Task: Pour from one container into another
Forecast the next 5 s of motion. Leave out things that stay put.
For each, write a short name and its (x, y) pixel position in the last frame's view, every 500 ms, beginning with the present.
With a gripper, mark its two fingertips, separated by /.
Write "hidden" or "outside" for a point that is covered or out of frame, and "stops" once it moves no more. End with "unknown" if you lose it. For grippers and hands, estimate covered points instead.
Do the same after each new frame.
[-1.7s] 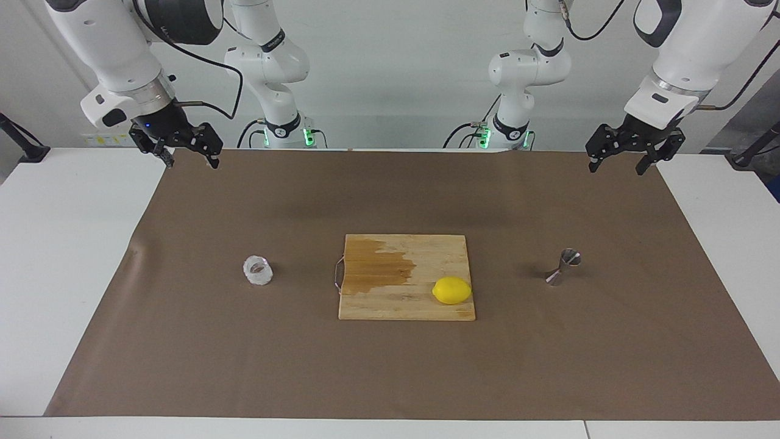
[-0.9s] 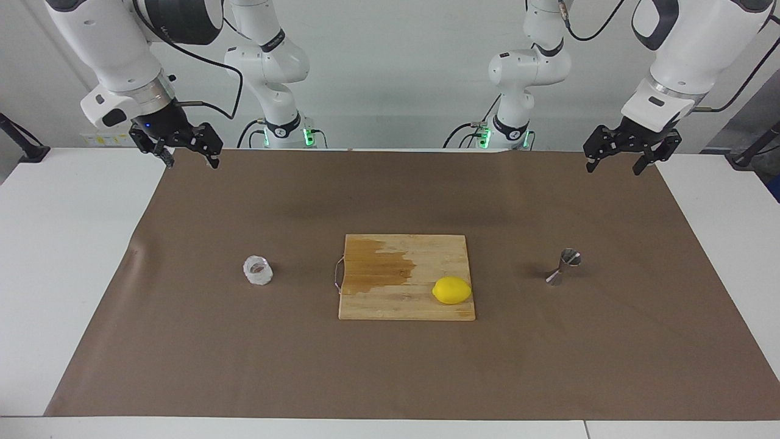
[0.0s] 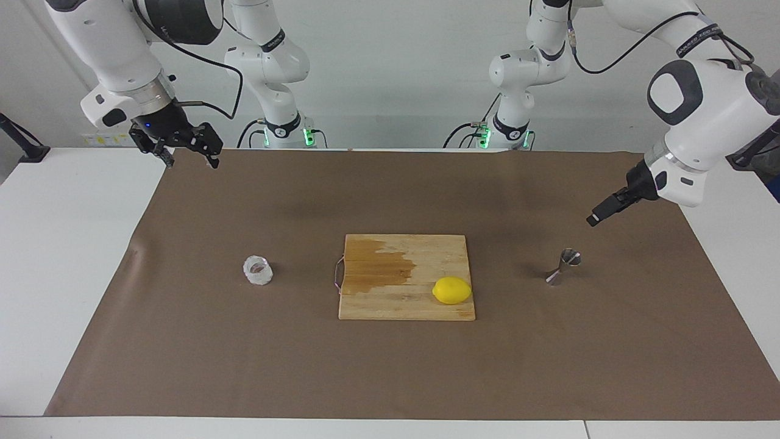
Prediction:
robot's left gripper: (592, 224)/(616, 211) (591, 251)/(589, 227) (591, 264)/(577, 237) (595, 277)/(573, 250) (588, 280)/(566, 252) (583, 278)/(560, 250) (581, 278)/(558, 249) (583, 277)/(561, 249) (580, 276)/(560, 250) (575, 274)/(560, 255) (571, 272)/(561, 258)

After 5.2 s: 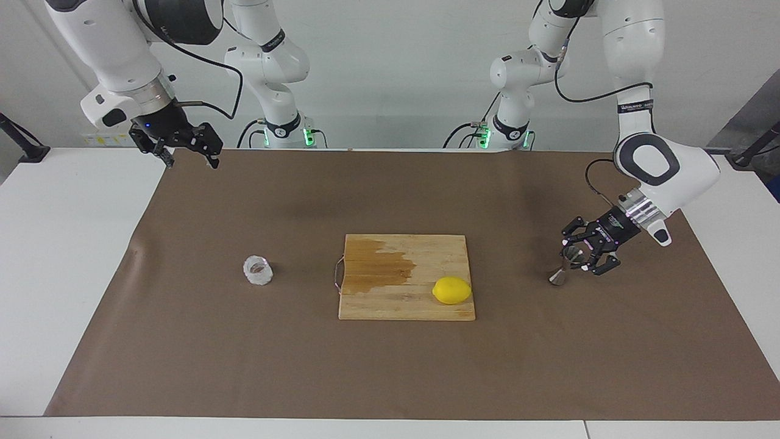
metal jigger: (565, 267) (565, 266) (550, 260) (527, 255) (483, 254) (427, 257) (398, 258) (381, 257) stops
robot's left gripper: (571, 272)/(561, 259) (570, 271)/(561, 259) (549, 266)/(545, 261) (526, 266)/(522, 260) (477, 263)/(473, 258) (417, 268)/(412, 263) (387, 270)/(383, 266) (372, 267)/(367, 263) (374, 271)/(362, 259) (380, 273)/(360, 253) (378, 266)/(354, 242)

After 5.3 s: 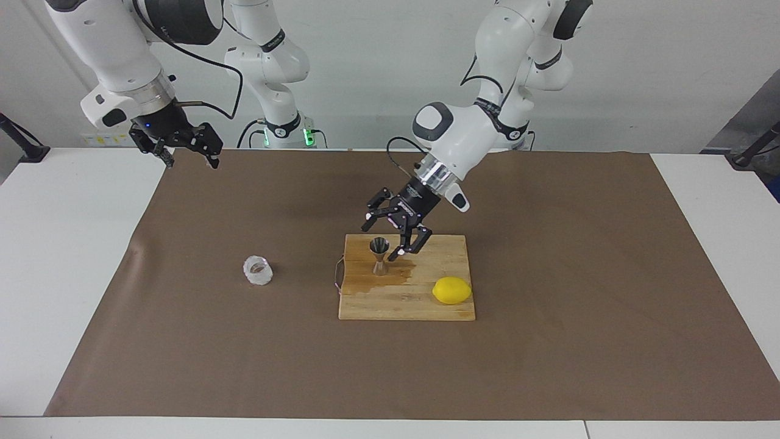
small clear glass: (257, 270) (257, 270) (257, 270) (257, 270) (257, 270) (257, 270) (257, 270) (257, 270) (257, 270) (261, 269) (272, 265)
robot's left gripper: (390, 260)/(365, 232) (434, 268)/(420, 237) (468, 271)/(469, 245) (501, 266)/(523, 250) (533, 250)/(567, 242) (582, 218)/(622, 213) (601, 197)/(644, 194) (596, 185)/(639, 184) (592, 181)/(633, 181) stops
robot's right gripper: (173, 164)/(215, 165) (173, 164)/(215, 165) (167, 181)/(211, 168) (165, 217)/(194, 189) (199, 258)/(213, 228) (231, 278)/(243, 248) (248, 283)/(257, 253) (252, 289)/(261, 260) (258, 289)/(265, 264) (261, 285)/(265, 269) (272, 280)/(277, 264)

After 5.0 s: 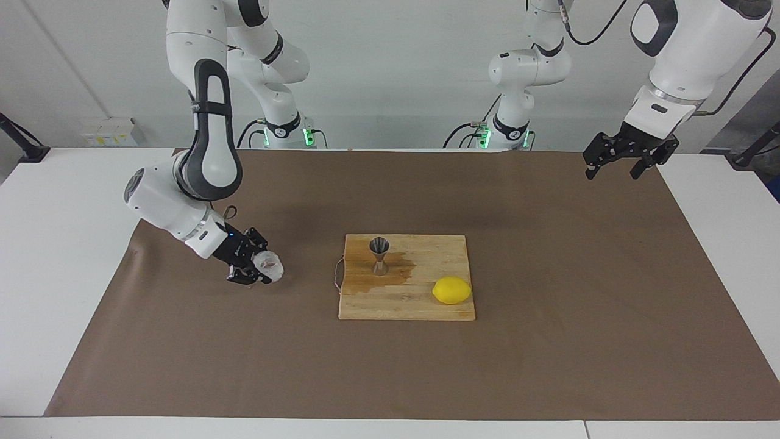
small clear glass: (268, 266) (309, 254) (342, 245) (356, 241) stops
robot's right gripper: (270, 281)/(275, 265) (313, 269)/(318, 252) (343, 260)/(346, 244) (351, 257)/(353, 241) stops

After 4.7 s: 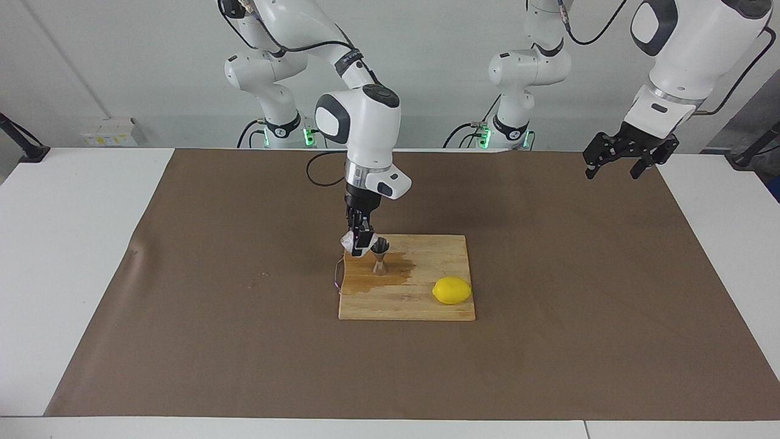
small clear glass: (360, 241) (360, 241) (360, 241) (360, 241) (357, 240) (343, 235) (308, 242) (260, 255) (249, 263) stops
robot's right gripper: (356, 255)/(352, 242) (357, 254)/(353, 241) (357, 254)/(353, 241) (358, 254)/(354, 241) (356, 253)/(354, 240) (337, 251)/(339, 236) (303, 259)/(309, 243) (254, 271)/(261, 256) (248, 279)/(255, 262) (251, 284)/(258, 264) (246, 280)/(258, 252)

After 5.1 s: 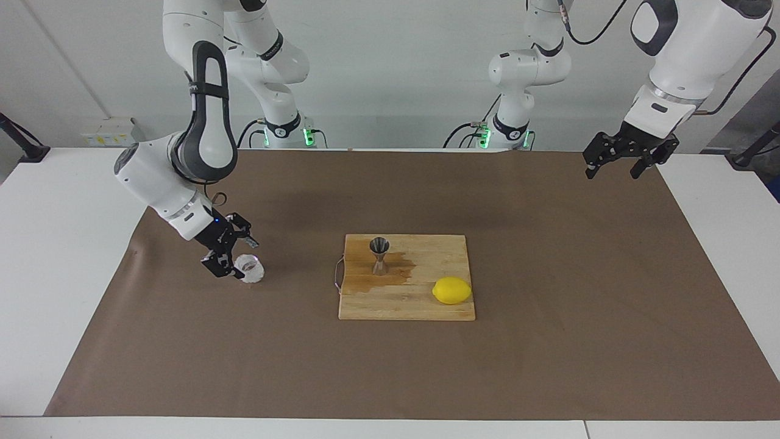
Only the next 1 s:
robot's right gripper: (243, 276)/(256, 247) (227, 256)/(254, 230) (217, 226)/(253, 213)

